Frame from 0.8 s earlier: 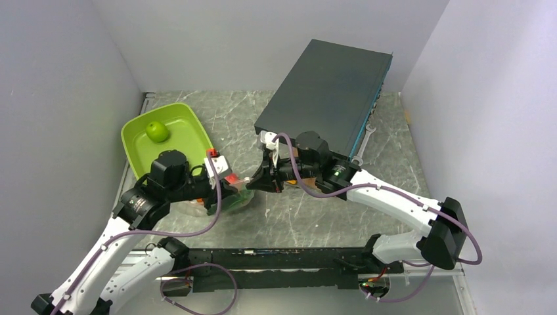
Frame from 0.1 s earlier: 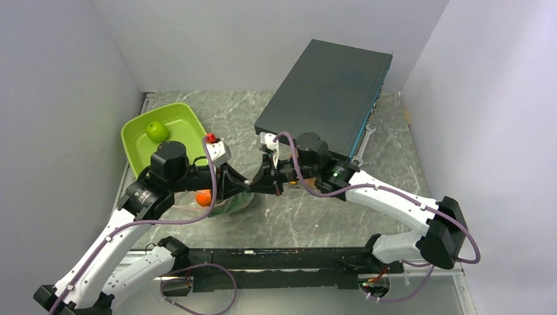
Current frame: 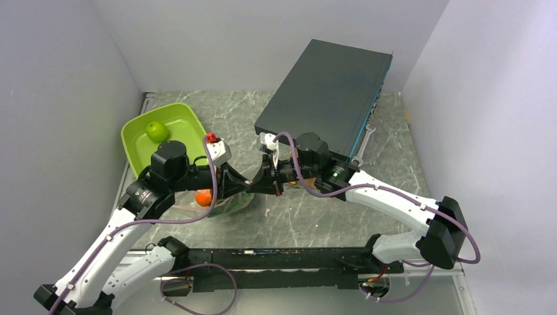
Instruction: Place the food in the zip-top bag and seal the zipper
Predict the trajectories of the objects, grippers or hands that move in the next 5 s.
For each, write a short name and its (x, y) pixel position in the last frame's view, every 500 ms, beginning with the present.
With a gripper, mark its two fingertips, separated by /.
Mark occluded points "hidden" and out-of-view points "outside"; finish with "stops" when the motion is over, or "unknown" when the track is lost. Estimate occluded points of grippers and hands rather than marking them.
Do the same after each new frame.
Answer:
clear zip-top bag of food: (219, 198) (236, 195) (252, 192) (264, 190) (286, 185) (301, 188) (290, 203) (262, 203) (255, 209) (253, 219) (253, 219)
robot's left gripper: (249, 183)/(250, 187) (249, 184)/(249, 185) (234, 185)/(234, 187) (218, 194)/(218, 195) (215, 182)/(227, 198) (202, 173)/(219, 187) (194, 176)/(212, 189) (182, 183)/(202, 193) (168, 190)/(189, 197) (165, 192)/(186, 198) (140, 190)/(163, 195)
robot's right gripper: (246, 190)/(246, 190) (246, 189)/(246, 189) (276, 172)/(276, 172) (299, 169)/(299, 169) (313, 163)/(313, 163) (344, 157)/(344, 157) (272, 192)/(272, 192) (231, 182)/(231, 182) (214, 225)/(214, 225) (212, 233)/(222, 215) (210, 185)/(233, 157)

